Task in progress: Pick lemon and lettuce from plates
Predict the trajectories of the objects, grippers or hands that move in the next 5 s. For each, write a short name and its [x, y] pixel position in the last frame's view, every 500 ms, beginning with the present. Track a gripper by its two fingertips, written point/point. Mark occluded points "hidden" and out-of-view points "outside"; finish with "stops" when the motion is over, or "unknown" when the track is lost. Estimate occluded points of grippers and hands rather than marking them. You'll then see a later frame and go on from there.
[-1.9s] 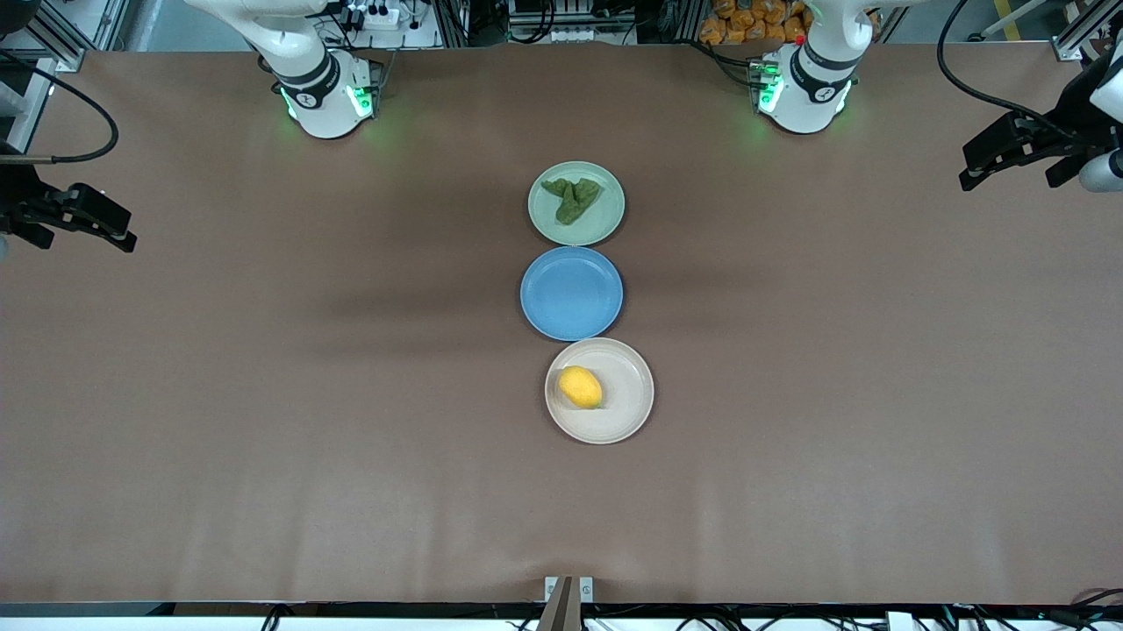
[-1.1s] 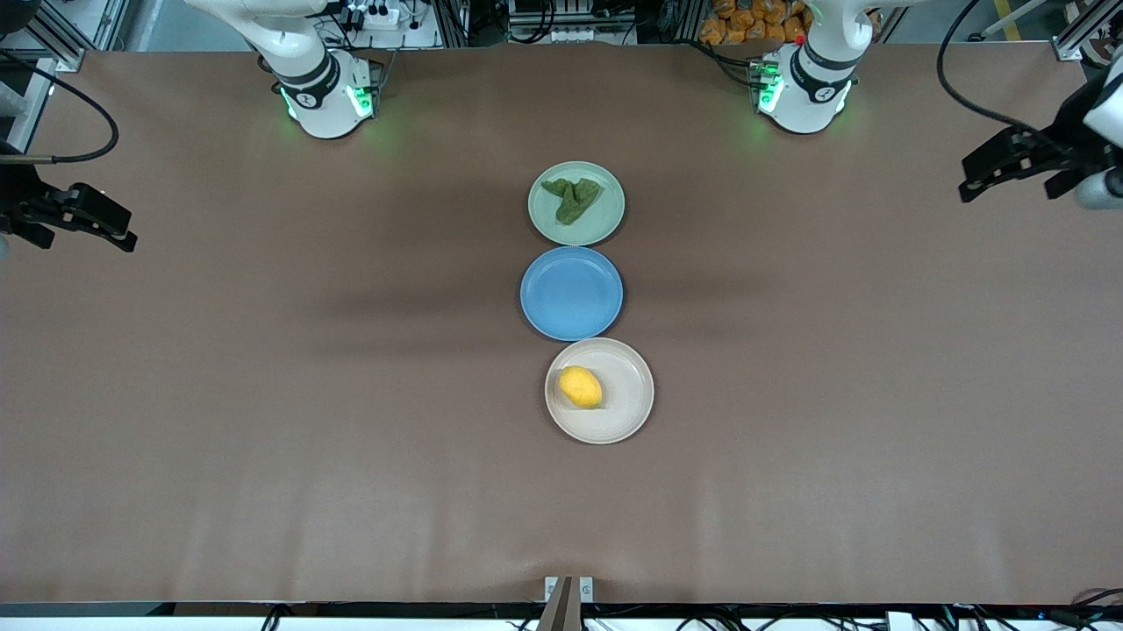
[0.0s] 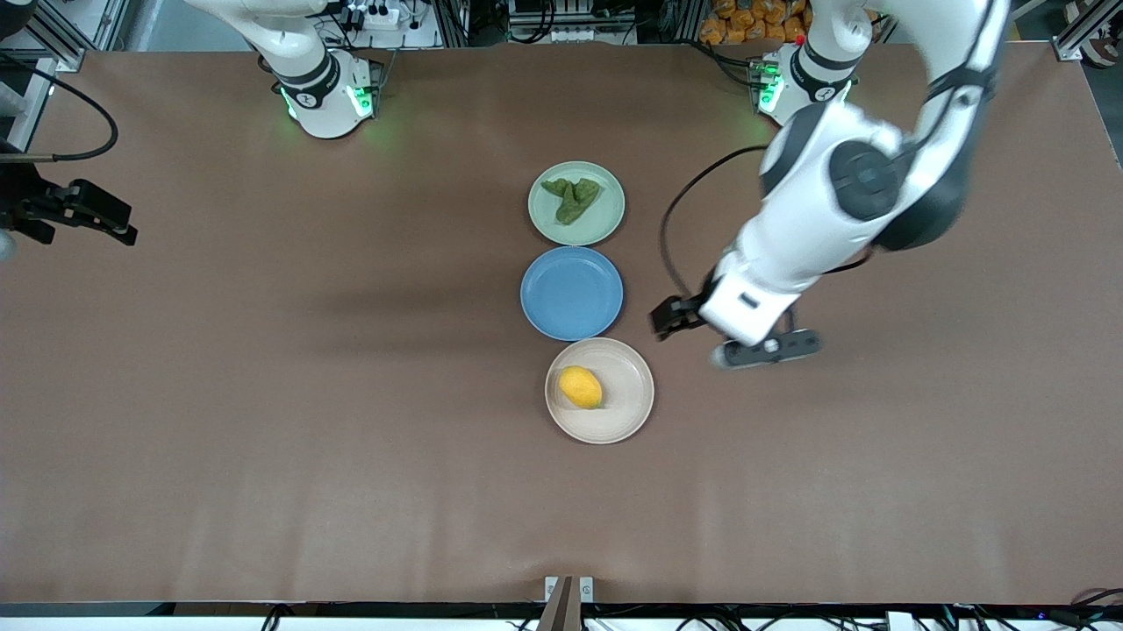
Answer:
yellow lemon: [581, 387] [581, 387] [581, 387] [581, 387] [581, 387] [581, 388] [581, 390] [604, 388] [691, 369] [813, 339] [917, 315]
green lettuce leaf: [572, 198] [572, 198] [572, 198] [572, 198] [572, 198] [572, 198] [572, 198] [572, 199] [570, 201] [562, 206] [553, 210]
robot's left gripper: [662, 335]/[719, 327] [576, 373]/[622, 358] [568, 390]/[606, 369] [567, 388]/[602, 364] [565, 397]/[600, 373] [565, 402]/[597, 380] [567, 402]/[591, 386] [580, 410]/[605, 392] [670, 379]/[705, 364] [804, 346]/[844, 346] [898, 316]/[940, 323]
robot's right gripper: [54, 236]/[131, 238] [84, 231]/[155, 239] [249, 236]/[311, 252] [381, 227]/[436, 241] [489, 200]/[536, 215] [528, 194]/[569, 210] [543, 198]/[581, 213] [549, 198]/[586, 213] [558, 204]/[579, 211] [564, 215]/[566, 216] [551, 218]/[553, 219]

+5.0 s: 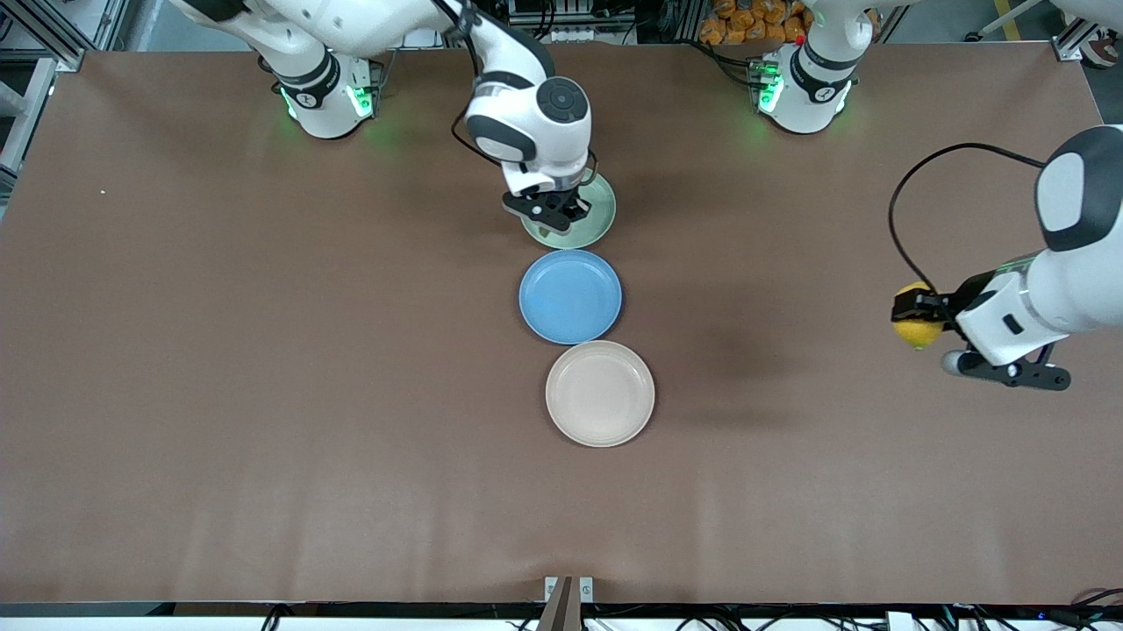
yellow lemon: [918, 315] [909, 313] [894, 310] [858, 312] [841, 323] stops
green lettuce leaf: [553, 210] hidden hidden [295, 288] [260, 306] [267, 318] stops
robot's left gripper: [894, 318]/[936, 325] [900, 311]/[941, 317] [876, 304]/[914, 310] [842, 306]/[876, 311] [823, 323]/[854, 328] [824, 327]/[863, 334] [858, 326]/[909, 334] [913, 283]/[977, 294] [972, 237]/[1050, 248] [990, 206]/[1075, 216] [986, 206]/[1071, 217]
robot's right gripper: [554, 219]/[556, 220] [490, 221]/[493, 222] [379, 270]/[382, 271] [289, 293]/[293, 294] [268, 317]/[270, 318] [273, 324]/[276, 325] [243, 324]/[277, 333] [206, 317]/[257, 331] [152, 299]/[214, 307] [74, 275]/[151, 275] [41, 240]/[125, 241]

